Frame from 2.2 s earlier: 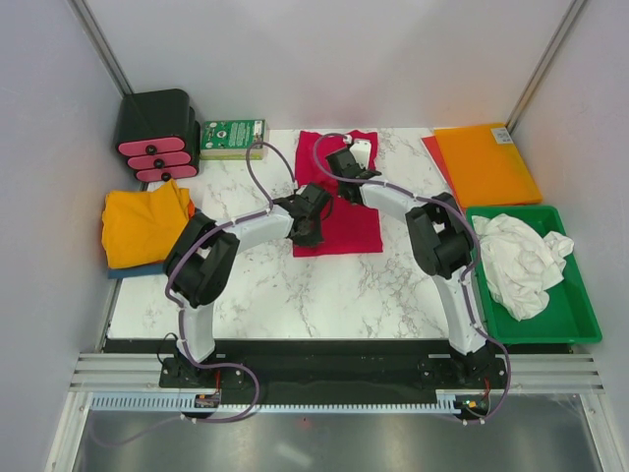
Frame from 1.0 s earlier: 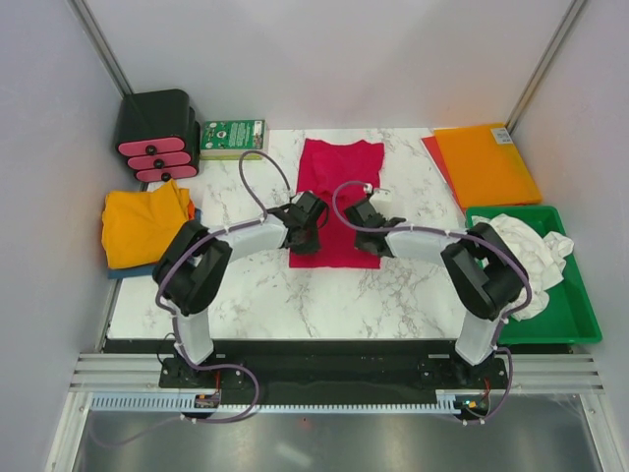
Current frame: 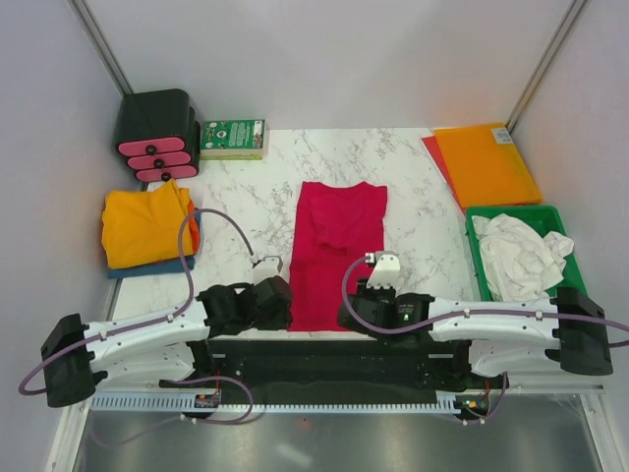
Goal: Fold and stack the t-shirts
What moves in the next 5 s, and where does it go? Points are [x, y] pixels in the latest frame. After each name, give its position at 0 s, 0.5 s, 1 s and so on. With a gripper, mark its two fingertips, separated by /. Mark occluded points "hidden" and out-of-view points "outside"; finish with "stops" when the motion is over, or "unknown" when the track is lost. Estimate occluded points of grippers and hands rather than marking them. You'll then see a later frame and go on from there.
robot's left gripper: [278, 318]/[291, 318] [274, 328]/[287, 327] [282, 328]/[293, 327] [290, 327]/[290, 327] [289, 328]/[289, 328] [290, 327]/[290, 327] [290, 327]/[290, 327] [290, 327]/[290, 327] [290, 327]/[290, 327] [288, 329]/[288, 329] [288, 318]/[288, 318]
robot's right gripper: [359, 300]/[370, 300] [359, 318]/[369, 317] [363, 316]/[373, 314] [365, 316]/[375, 316] [379, 326]/[392, 327] [378, 326]/[391, 327] [379, 330]/[392, 331] [380, 331]/[391, 332] [377, 332]/[381, 332] [370, 342]/[370, 342] [375, 330]/[375, 330]

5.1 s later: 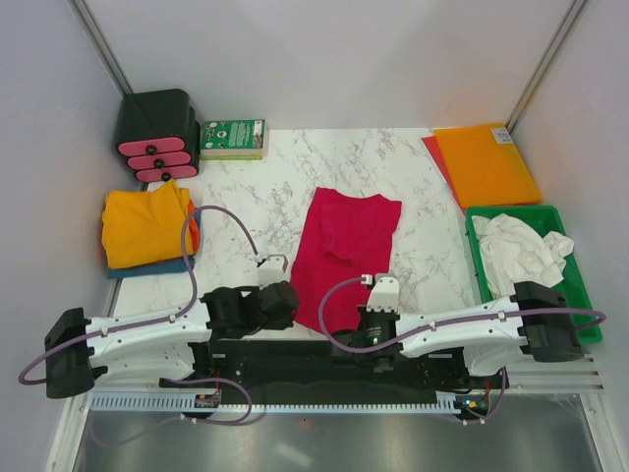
red t-shirt: [345, 262] [348, 248] [349, 236] [348, 230] [348, 222] [350, 217] [350, 214] [349, 216] [345, 226] [344, 231] [345, 233]
robot's left gripper: [290, 314]/[290, 314] [309, 281]/[309, 281] [310, 214]/[310, 214] [320, 195]/[320, 195] [321, 180]/[321, 180] [322, 179]/[322, 179] [302, 177]/[320, 175] [324, 216]/[327, 215] [318, 240]/[321, 240] [310, 234]/[326, 233] [276, 253]/[295, 253]
robot's right gripper: [377, 324]/[377, 324] [382, 283]/[382, 283] [404, 232]/[404, 232] [395, 212]/[395, 212] [397, 205]/[397, 205] [392, 192]/[392, 192] [384, 189]/[402, 193] [371, 219]/[371, 219] [365, 235]/[365, 235] [362, 228]/[379, 229] [379, 213]/[414, 215]

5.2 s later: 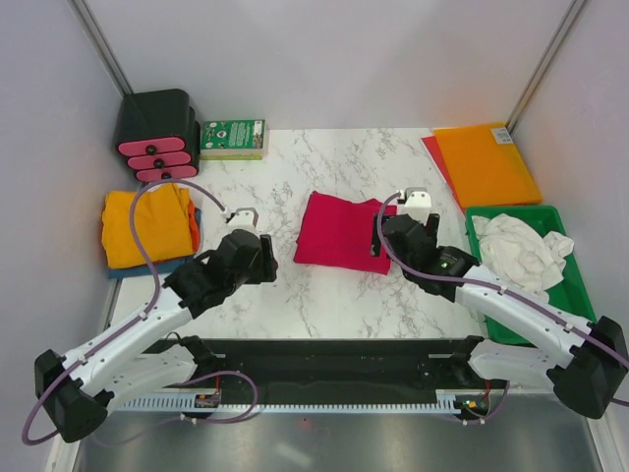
robot's left gripper: [254, 263]/[276, 263] [199, 222]/[223, 216] [205, 228]/[231, 226] [201, 229]/[232, 226] [205, 222]/[236, 222] [205, 222]/[237, 222] [212, 222]/[243, 225] [236, 200]/[256, 200] [260, 225]/[284, 227] [254, 221]/[278, 223] [281, 221]/[303, 224]
robot's right gripper: [378, 237]/[413, 237] [375, 230]/[410, 229] [365, 235]/[398, 235] [358, 237]/[390, 237] [362, 233]/[395, 233] [362, 220]/[396, 219] [340, 220]/[373, 220] [333, 220]/[365, 221] [333, 223]/[365, 223] [328, 226]/[354, 226] [345, 230]/[345, 230]

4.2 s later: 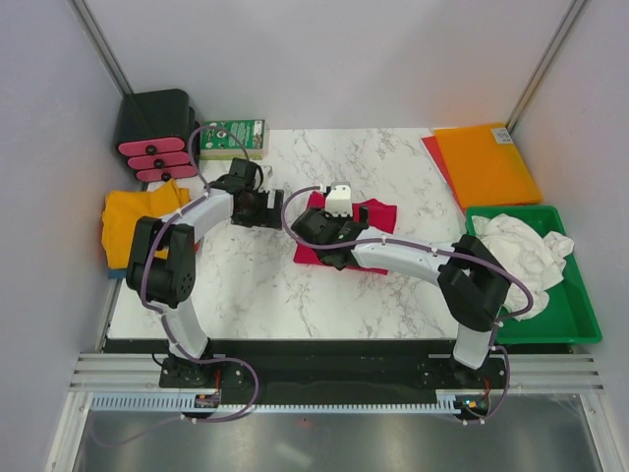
red t-shirt: [345, 234] [345, 234] [345, 234] [345, 234] [345, 234] [345, 235] [343, 238] [327, 240] [280, 219] [215, 205] [200, 200]
robot's left gripper: [252, 224]/[279, 227] [270, 223]/[293, 226] [288, 226]/[310, 229] [297, 229]/[317, 230] [301, 230]/[313, 230] [307, 233]/[307, 233] [305, 243]/[305, 243] [296, 233]/[296, 233] [263, 197]/[263, 197] [204, 176]/[204, 176] [176, 173]/[176, 173]
robot's right gripper: [330, 229]/[361, 228] [342, 226]/[347, 226] [344, 233]/[344, 233] [344, 233]/[344, 233] [344, 233]/[344, 233] [344, 233]/[344, 233] [334, 231]/[346, 231] [339, 198]/[354, 200] [354, 220]/[370, 221] [360, 230]/[375, 232] [361, 237]/[376, 238]

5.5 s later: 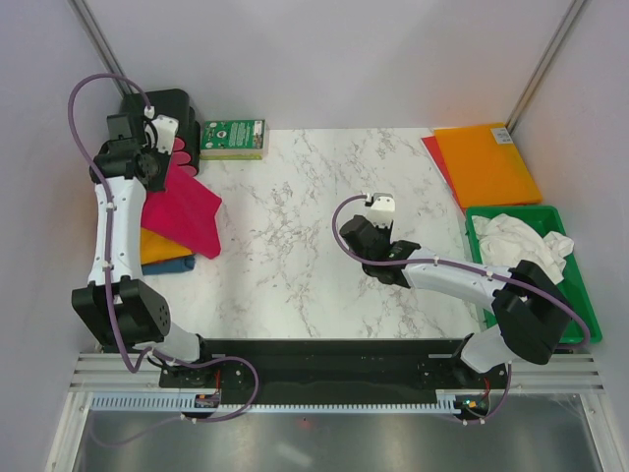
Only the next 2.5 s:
red t-shirt: [183, 210] [173, 194] [167, 206] [157, 212] [152, 217] [152, 217]
robot's left gripper: [157, 183]/[157, 183] [147, 164]/[147, 164] [131, 190]/[131, 190] [108, 210]/[108, 210] [92, 235]/[107, 235] [101, 204]/[137, 204]
robot's right gripper: [358, 239]/[373, 240] [357, 240]/[372, 241] [356, 243]/[370, 244] [356, 245]/[370, 246] [355, 248]/[370, 248] [348, 249]/[362, 249]

